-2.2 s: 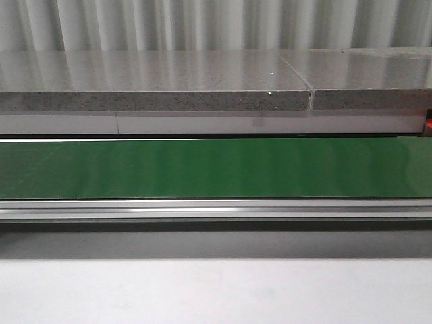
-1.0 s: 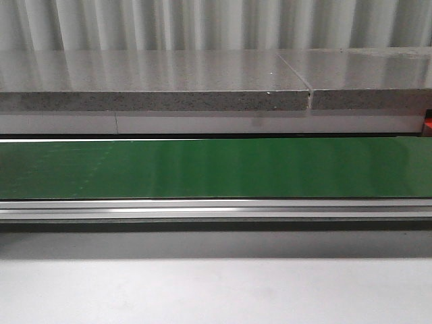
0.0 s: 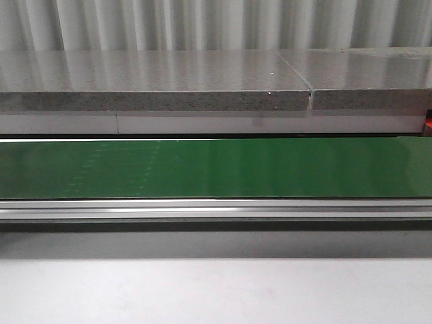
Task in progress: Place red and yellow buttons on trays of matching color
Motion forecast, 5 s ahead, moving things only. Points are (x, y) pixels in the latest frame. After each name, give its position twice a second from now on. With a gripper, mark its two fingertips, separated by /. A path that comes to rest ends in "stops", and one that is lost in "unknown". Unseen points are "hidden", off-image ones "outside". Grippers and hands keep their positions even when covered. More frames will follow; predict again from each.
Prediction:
red push button: hidden hidden (0, 145) (10, 142) (31, 141) (57, 141) (83, 140) (111, 140) (140, 140) (167, 140) (193, 140)

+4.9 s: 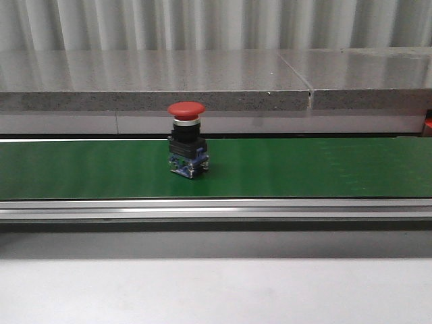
red push button: (188, 140) (215, 139) (242, 139) (271, 139) (301, 139) (330, 138) (359, 138) (386, 138) (412, 138) (428, 137) (431, 135)
yellow push button: hidden hidden hidden hidden hidden hidden (52, 140) (77, 140) (103, 139) (130, 139) (159, 139)

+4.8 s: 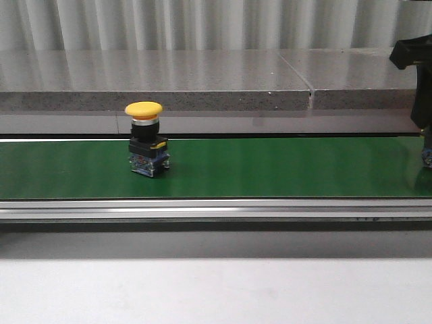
yellow push button: (148, 139) (176, 139) (204, 138) (231, 138) (258, 138) (284, 138) (313, 137) (342, 137) (372, 137) hidden hidden
black gripper: (421, 126)/(431, 120) outside outside outside outside outside outside (408, 128)/(431, 120) (377, 140)/(423, 127) outside outside

